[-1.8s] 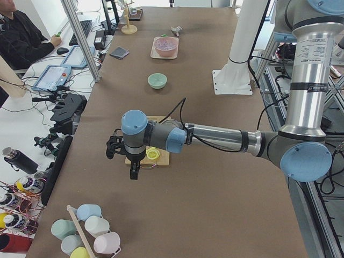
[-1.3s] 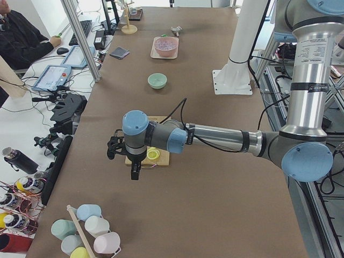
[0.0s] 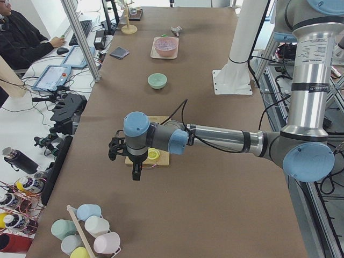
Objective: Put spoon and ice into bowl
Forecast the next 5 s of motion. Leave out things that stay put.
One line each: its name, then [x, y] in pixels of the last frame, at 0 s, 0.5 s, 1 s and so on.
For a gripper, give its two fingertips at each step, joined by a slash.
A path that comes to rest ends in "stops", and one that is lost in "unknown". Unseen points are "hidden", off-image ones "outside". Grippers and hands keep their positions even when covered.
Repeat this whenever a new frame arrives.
robot's left gripper: [138, 177]/[140, 159] [137, 176]/[140, 158] [136, 176]/[139, 158] [133, 169]/[137, 151] [128, 143]/[135, 128] [132, 123]/[139, 110] [142, 117]/[148, 106] [146, 124]/[152, 114] [146, 130]/[151, 119] [146, 129]/[151, 120] [148, 127]/[152, 120]
robot's right gripper: [173, 7]/[174, 4] [173, 7]/[174, 4] [172, 7]/[173, 3] [170, 6]/[171, 2] [166, 5]/[166, 1] [163, 7]/[163, 3] [163, 9]/[163, 6] stops

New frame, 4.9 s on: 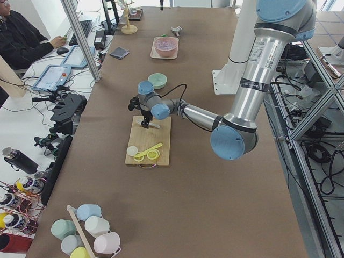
white spoon: [147, 124] [147, 124] [147, 124] [147, 124] [144, 110] [141, 95] [141, 85] [144, 81] stops
robot's left gripper: [148, 128]/[151, 121] [149, 126]/[152, 120] [150, 127]/[152, 122] [151, 126]/[152, 124] [149, 119]/[149, 117] [144, 96]/[145, 94] [145, 87]/[146, 85] [148, 83]/[149, 81] stops
robot's right gripper: [163, 11]/[163, 7] [163, 11]/[163, 8] [163, 11]/[163, 8] [162, 11]/[163, 8] [161, 10]/[161, 7] [159, 13]/[159, 10] [163, 27]/[165, 23] [166, 39]/[168, 34] [166, 44]/[169, 39] [168, 47]/[170, 43] [168, 49]/[170, 45]

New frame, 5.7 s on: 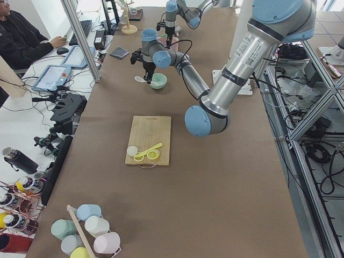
white spoon: [146, 81] [146, 81] [146, 81] [146, 80] [148, 79] [155, 77] [162, 75] [161, 75] [158, 77] [159, 80] [161, 82]
clear ice cube: [168, 46] [168, 46] [168, 46] [168, 46] [166, 42] [165, 42] [163, 42] hidden hidden hidden hidden
robot's left gripper: [149, 84]/[150, 82] [149, 84]/[150, 82] [149, 83]/[150, 82] [149, 83]/[150, 81] [151, 82]/[152, 80] [159, 79]/[160, 77] [168, 78]/[169, 76] [163, 78]/[164, 77] [160, 77]/[160, 76] [157, 79]/[159, 74] [150, 81]/[154, 71]
robot's right gripper: [169, 50]/[170, 47] [169, 50]/[170, 47] [169, 50]/[170, 47] [169, 49]/[170, 48] [167, 43]/[167, 42] [163, 43]/[164, 41] [162, 43]/[163, 42] [162, 44]/[163, 43] stops

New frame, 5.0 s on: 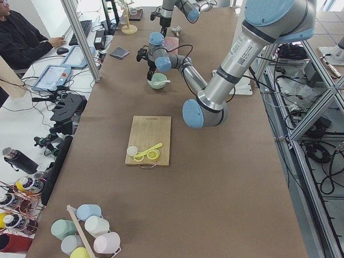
clear ice cube: hidden hidden hidden [159, 71] hidden hidden hidden [156, 82] stops
robot's left gripper: [149, 81]/[154, 71] [139, 96]/[143, 85] [136, 103]/[140, 92] [135, 107]/[139, 95] [135, 107]/[138, 95] [131, 110]/[134, 98] [127, 132]/[133, 118] [133, 165]/[141, 150] [137, 175]/[142, 157] [140, 172]/[143, 154] [140, 173]/[143, 155]
robot's right gripper: [161, 45]/[162, 44] [154, 54]/[154, 52] [156, 68]/[156, 66] [159, 72]/[160, 71] [157, 71]/[159, 65] [156, 46]/[157, 40] [163, 22]/[162, 15] [171, 8]/[170, 3] stops

